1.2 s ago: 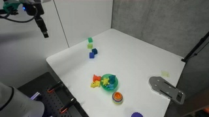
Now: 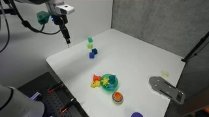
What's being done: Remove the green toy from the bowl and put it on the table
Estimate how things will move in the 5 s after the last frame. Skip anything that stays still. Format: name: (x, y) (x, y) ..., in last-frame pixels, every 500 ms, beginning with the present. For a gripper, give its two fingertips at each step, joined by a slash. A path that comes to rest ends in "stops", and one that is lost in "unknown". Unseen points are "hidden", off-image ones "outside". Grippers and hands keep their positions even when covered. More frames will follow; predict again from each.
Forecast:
dark green toy: (112, 79) (112, 79) (112, 79) (112, 79) (112, 79) (112, 79) (112, 79) (114, 81) (115, 82) (112, 75) (103, 67)
yellow star-shaped toy: (105, 81) (105, 81) (105, 81) (105, 81) (105, 81) (105, 82) (105, 82) (106, 84) (107, 85) stops
gripper: (68, 44)/(66, 38) (83, 53)/(80, 47) (98, 65)/(94, 57) (101, 67)/(97, 60) (103, 70)/(99, 63) (110, 75)/(106, 67) (112, 80)/(108, 73) (114, 83)/(111, 78) (114, 82)/(113, 80) (112, 74)/(112, 73) (103, 64)/(102, 62)

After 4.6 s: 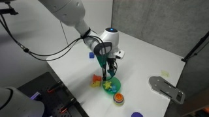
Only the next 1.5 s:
dark green toy: (111, 73) (101, 66) (99, 68) (98, 71)
gripper: (111, 72)/(110, 70) (101, 64)/(100, 61) (99, 60)/(96, 52) (97, 54)/(95, 46)

